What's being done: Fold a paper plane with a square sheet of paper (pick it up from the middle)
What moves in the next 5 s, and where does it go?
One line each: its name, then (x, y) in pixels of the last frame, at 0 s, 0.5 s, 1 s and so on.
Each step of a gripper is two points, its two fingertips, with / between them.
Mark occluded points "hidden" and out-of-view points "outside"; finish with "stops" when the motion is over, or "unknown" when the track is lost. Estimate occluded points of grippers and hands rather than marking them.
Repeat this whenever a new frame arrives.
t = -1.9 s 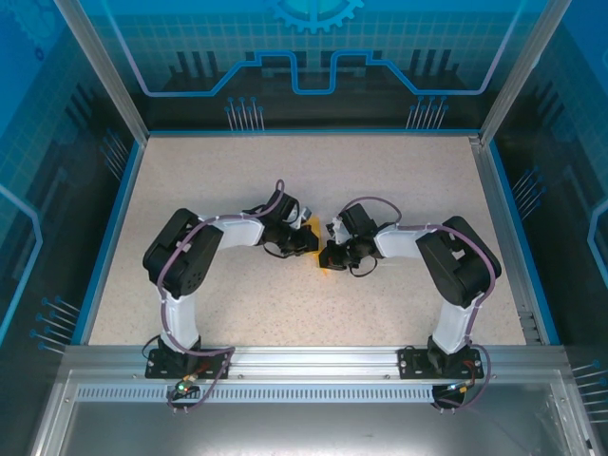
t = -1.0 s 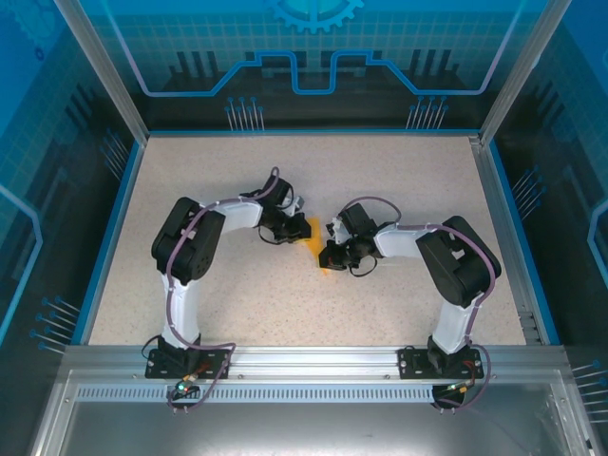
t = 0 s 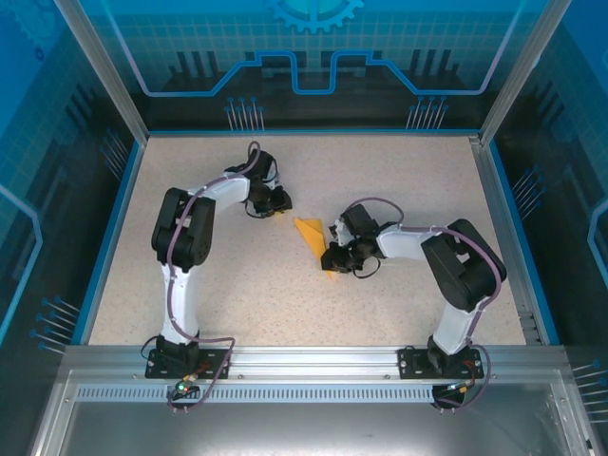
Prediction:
orange paper plane: (313, 238) (314, 240) (314, 240) (314, 240) (315, 241) (315, 239) (330, 234) (332, 239) (331, 245) stops
robot's left gripper: (282, 212)/(288, 209) (278, 205)/(294, 201) (300, 235)/(324, 235) (301, 238)/(321, 239) (299, 244)/(314, 244) (307, 242)/(308, 241) (322, 228)/(322, 228) (325, 237)/(325, 237) (320, 245)/(320, 245) (313, 248)/(314, 248) (311, 250)/(313, 250)
robot's right gripper: (322, 268)/(325, 269) (336, 234)/(359, 236) (364, 247)/(393, 255) (363, 245)/(392, 254) (363, 246)/(392, 255) (363, 246)/(392, 255) (363, 239)/(389, 248) (343, 239)/(361, 244) (326, 240)/(341, 245) (323, 241)/(340, 247) (320, 238)/(338, 244)

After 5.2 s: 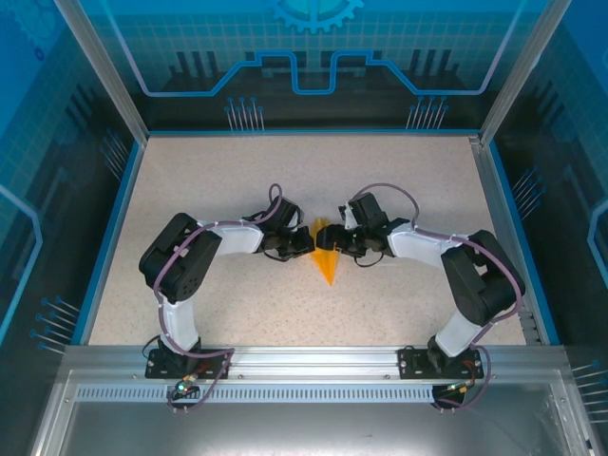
orange paper plane: (327, 247) (326, 248) (326, 248) (326, 247) (326, 246) (325, 243) (324, 240) (323, 240) (324, 240) (323, 240) (317, 224)
robot's left gripper: (311, 250)/(312, 250) (312, 250)/(312, 250) (311, 250)/(313, 249) (312, 250)/(315, 249) (307, 245)/(311, 243) (304, 247)/(308, 245) (296, 247)/(302, 245) (280, 246)/(294, 241) (266, 250)/(288, 241) (255, 251)/(283, 239) (254, 251)/(283, 239)
robot's right gripper: (318, 243)/(336, 248) (318, 259)/(336, 263) (318, 263)/(334, 264) (322, 260)/(333, 260) (325, 258)/(334, 258) (323, 253)/(333, 253) (323, 249)/(331, 249) (323, 249)/(329, 248) (324, 251)/(331, 251) (325, 250)/(329, 250) (320, 234)/(322, 234)

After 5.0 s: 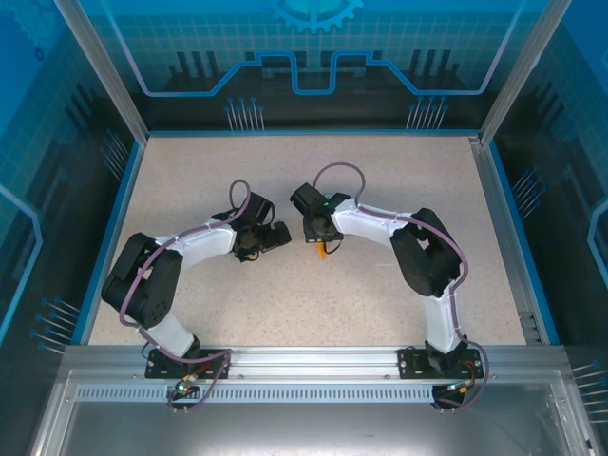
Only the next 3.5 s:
robot's left gripper: (254, 251)/(283, 239) (253, 252)/(282, 240) (248, 249)/(278, 236) (205, 216)/(237, 202) (173, 231)/(206, 218) (185, 222)/(217, 216) (195, 221)/(225, 218) (197, 213)/(228, 211)
robot's right gripper: (320, 234)/(322, 234) (318, 234)/(323, 233) (308, 221)/(328, 220) (371, 190)/(407, 195) (426, 226)/(460, 235) (404, 212)/(437, 213) (397, 215)/(429, 213) (397, 214)/(429, 213)

